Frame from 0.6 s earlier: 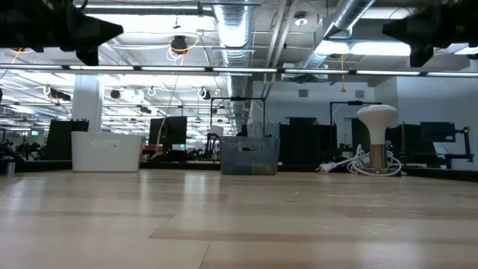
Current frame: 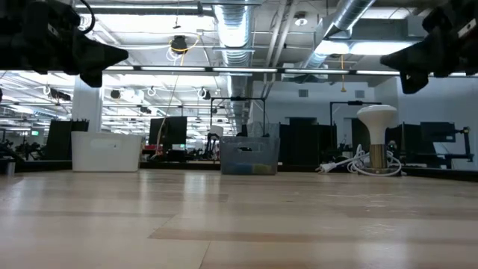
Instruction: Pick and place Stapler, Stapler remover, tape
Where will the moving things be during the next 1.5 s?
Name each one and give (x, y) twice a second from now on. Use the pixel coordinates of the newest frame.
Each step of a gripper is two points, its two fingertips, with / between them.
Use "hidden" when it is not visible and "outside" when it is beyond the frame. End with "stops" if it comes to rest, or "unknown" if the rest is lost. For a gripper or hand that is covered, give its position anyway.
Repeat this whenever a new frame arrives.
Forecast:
robot's right gripper: (381, 59)/(381, 59) (384, 68)/(384, 68) stops

